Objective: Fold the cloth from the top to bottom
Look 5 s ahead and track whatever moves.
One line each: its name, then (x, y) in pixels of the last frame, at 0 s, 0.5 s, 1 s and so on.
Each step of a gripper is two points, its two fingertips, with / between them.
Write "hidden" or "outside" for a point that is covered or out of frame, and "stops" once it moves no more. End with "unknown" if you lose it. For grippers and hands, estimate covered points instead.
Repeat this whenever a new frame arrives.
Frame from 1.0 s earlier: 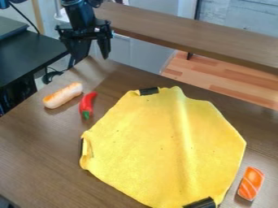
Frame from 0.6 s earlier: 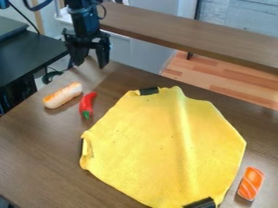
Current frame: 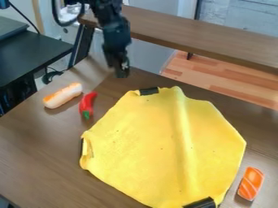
yellow cloth: (163, 147) (163, 147) (163, 147) (163, 147) (163, 147) (162, 146) (160, 143) (155, 139) (157, 142) (160, 149) (162, 156)
red chili pepper: (87, 105) (87, 105) (87, 105) (87, 105) (87, 105) (87, 105) (87, 105) (87, 105) (87, 105) (89, 108) (91, 115)
black robot gripper: (111, 66)/(123, 77) (116, 69)/(124, 79) (121, 68)/(128, 77) (137, 75)/(144, 84) (146, 83)/(152, 91) (144, 88)/(147, 94) (139, 86)/(141, 90) (136, 76)/(138, 79) (146, 86)/(148, 89) (161, 111)/(163, 115) (170, 135)/(172, 141)

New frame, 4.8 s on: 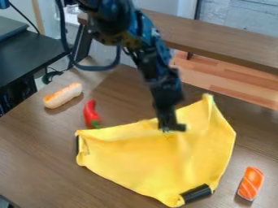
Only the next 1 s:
yellow cloth: (162, 154) (163, 160) (164, 165)
black robot gripper: (167, 128)/(168, 132) (175, 146)/(178, 154) (183, 165)/(187, 177)

